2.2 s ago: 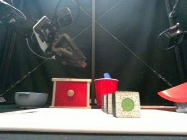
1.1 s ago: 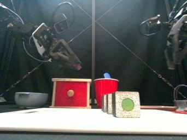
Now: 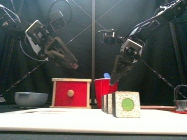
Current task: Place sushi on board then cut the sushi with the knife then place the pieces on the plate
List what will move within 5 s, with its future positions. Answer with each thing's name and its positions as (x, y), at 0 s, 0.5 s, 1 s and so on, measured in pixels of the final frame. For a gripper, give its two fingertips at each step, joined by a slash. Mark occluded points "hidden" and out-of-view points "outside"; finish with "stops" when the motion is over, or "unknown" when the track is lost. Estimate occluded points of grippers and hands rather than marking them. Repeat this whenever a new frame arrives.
sushi piece with red centre: (109, 103) (109, 103) (109, 103) (118, 99) (127, 95) (132, 92) hidden hidden hidden hidden hidden
sushi piece with green centre: (112, 103) (112, 103) (112, 103) (112, 103) (112, 103) (112, 103) (112, 103) (112, 103) (112, 103) (112, 103) (115, 100)
left gripper: (77, 67)/(75, 68) (75, 69)/(73, 70) (75, 71)/(72, 72) (75, 72)/(72, 72) stops
right gripper: (112, 84)/(111, 85) (106, 90)/(105, 90) (108, 99)/(106, 99) (118, 96)/(116, 96) (127, 94)/(126, 93) (130, 90)/(129, 90) (124, 85)/(122, 85) (118, 80)/(116, 81) (114, 86)/(112, 87) (113, 96)/(110, 96) (115, 98)/(113, 97)

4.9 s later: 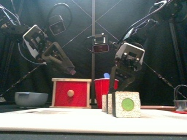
sushi piece with green centre: (111, 103) (128, 87) (143, 91) (148, 100) (149, 103) stops
sushi piece with red centre: (117, 104) (117, 104) (117, 104) (117, 104) (117, 104) (117, 104) (117, 104) (117, 104) (118, 102) (124, 95) (144, 87)
right gripper: (112, 101)/(110, 100) (128, 87)/(127, 87) (143, 91)/(141, 91) (147, 99)/(145, 98) (143, 93)/(140, 92) (134, 80)/(131, 80) (128, 81)/(125, 82) (124, 90)/(120, 92) (120, 100)/(116, 99) (125, 94)/(123, 94) (144, 88)/(143, 87)

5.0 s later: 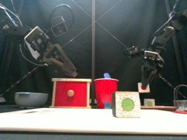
sushi piece with red centre: (144, 87) (151, 95) (156, 103) stops
sushi piece with green centre: (126, 104) (126, 104) (126, 104) (126, 104) (126, 104) (126, 104) (125, 103) (137, 91) (149, 90) (160, 99) (163, 103)
right gripper: (144, 88)/(143, 87) (152, 95)/(150, 94) (153, 97)/(150, 95) (147, 81)/(143, 82) (141, 68)/(134, 76) (135, 82)/(126, 88) (130, 101)/(122, 100) (139, 92)/(135, 90) (150, 90)/(148, 89) (160, 100)/(158, 98) (161, 95)/(156, 94)

